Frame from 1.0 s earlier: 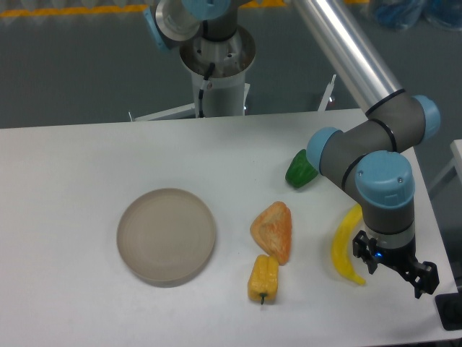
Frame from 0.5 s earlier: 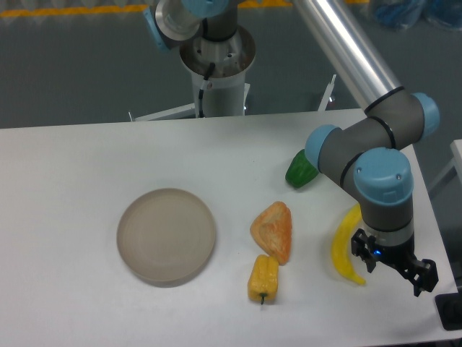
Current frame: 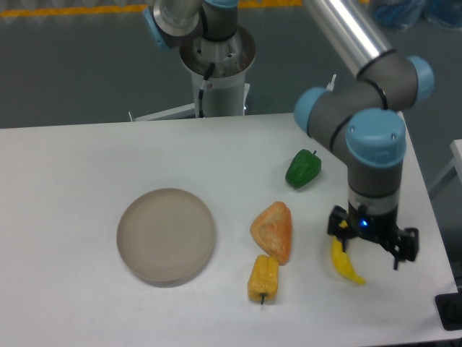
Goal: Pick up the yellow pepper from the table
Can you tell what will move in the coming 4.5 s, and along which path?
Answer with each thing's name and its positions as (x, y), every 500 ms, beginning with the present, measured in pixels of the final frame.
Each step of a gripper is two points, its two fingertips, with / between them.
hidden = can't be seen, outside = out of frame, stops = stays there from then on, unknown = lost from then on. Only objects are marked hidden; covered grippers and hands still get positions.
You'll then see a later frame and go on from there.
yellow pepper: (263, 279) (263, 279) (263, 279) (263, 279) (264, 279) (265, 281) (276, 284) (312, 282) (327, 262) (342, 243)
gripper: (401, 273)/(354, 255) (329, 253)/(283, 242) (304, 267)/(262, 259) (294, 275)/(254, 266) (288, 279)/(249, 270) (279, 281)/(258, 277) (280, 284)/(262, 280) (334, 279)/(315, 274) (357, 248)/(338, 243) (359, 238)/(340, 232)

